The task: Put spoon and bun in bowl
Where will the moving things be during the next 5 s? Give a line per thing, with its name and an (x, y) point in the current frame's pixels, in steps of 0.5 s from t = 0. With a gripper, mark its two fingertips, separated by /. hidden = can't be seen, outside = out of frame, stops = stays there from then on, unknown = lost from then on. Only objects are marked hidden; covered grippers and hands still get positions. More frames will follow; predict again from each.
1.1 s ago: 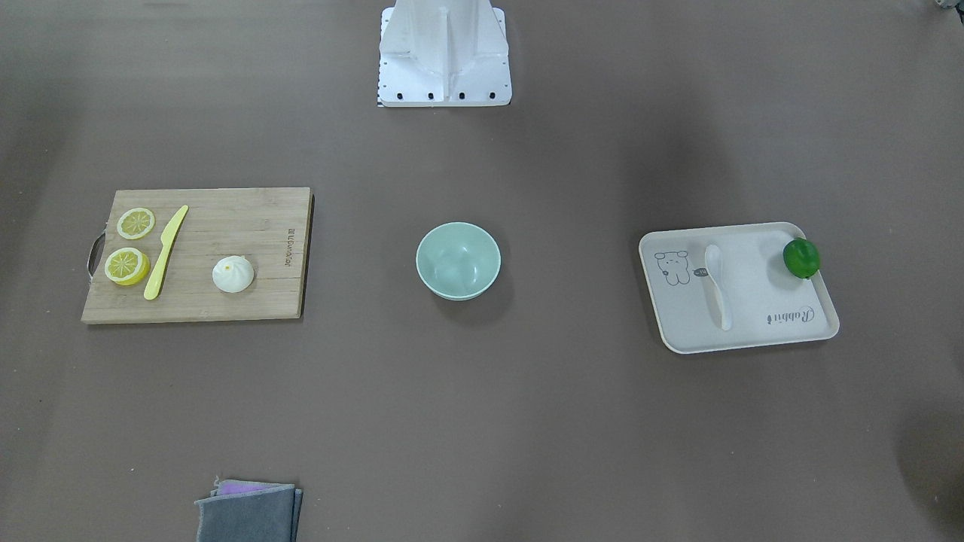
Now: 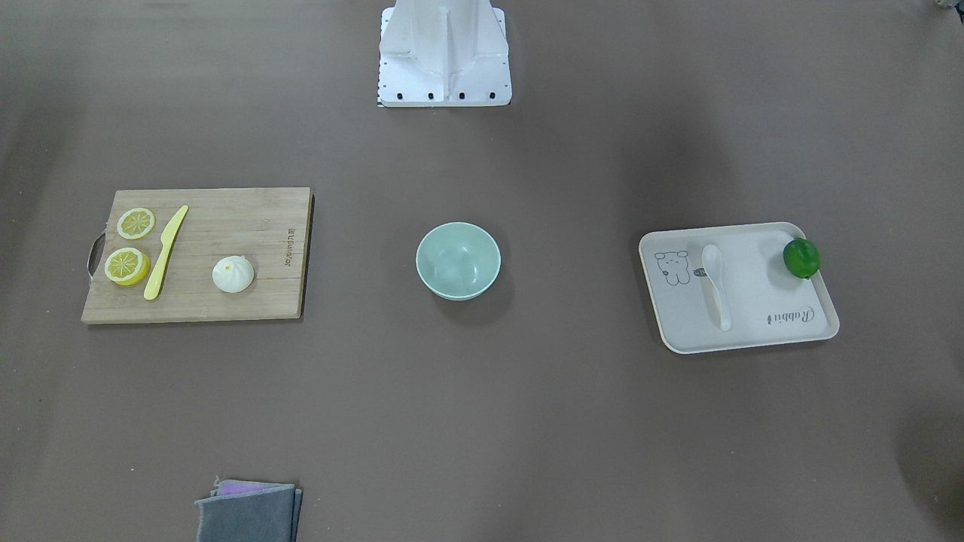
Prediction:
white spoon: (715, 285) (715, 285) (715, 285) (715, 285) (715, 285) (715, 285) (715, 285) hidden hidden hidden (508, 253)
robot's left gripper: outside outside outside outside/(927, 186) (882, 221)/(830, 218) (806, 251)/(754, 250) (758, 295)/(708, 291) (737, 299)/(704, 297) (716, 297)/(707, 296) (624, 277)/(614, 276) (520, 260)/(511, 258)
robot's right gripper: outside outside outside outside (81, 244)/(26, 256) (175, 251)/(121, 264) (210, 251)/(157, 262) (222, 251)/(170, 262) (225, 251)/(173, 262) (239, 261)/(187, 271) (250, 271)/(203, 279)

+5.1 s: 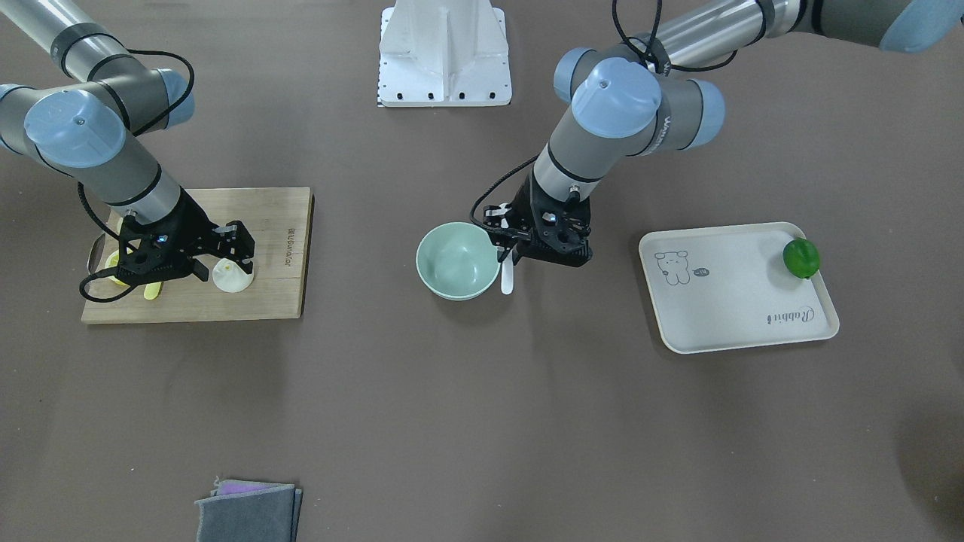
white spoon: (508, 253) (492, 261) (477, 270) (464, 277) stops
white bun: (232, 274) (259, 272) (285, 270) (321, 267) (396, 263) (458, 257) (468, 250) stops
robot's left gripper: (511, 261)/(501, 259) (478, 286)/(468, 284) (468, 288)/(459, 286) (523, 296)/(470, 284) (683, 302)/(626, 283) (744, 293)/(687, 273) (818, 299)/(756, 280) outside/(907, 245) outside/(939, 196) outside/(923, 162) outside/(949, 173)
robot's right gripper: (250, 271)/(206, 279) (239, 275)/(227, 277) (241, 273)/(237, 274) (327, 264)/(323, 265) (446, 228)/(442, 229) (474, 228)/(449, 232) (391, 229)/(335, 237) (125, 253)/(57, 266) outside outside outside

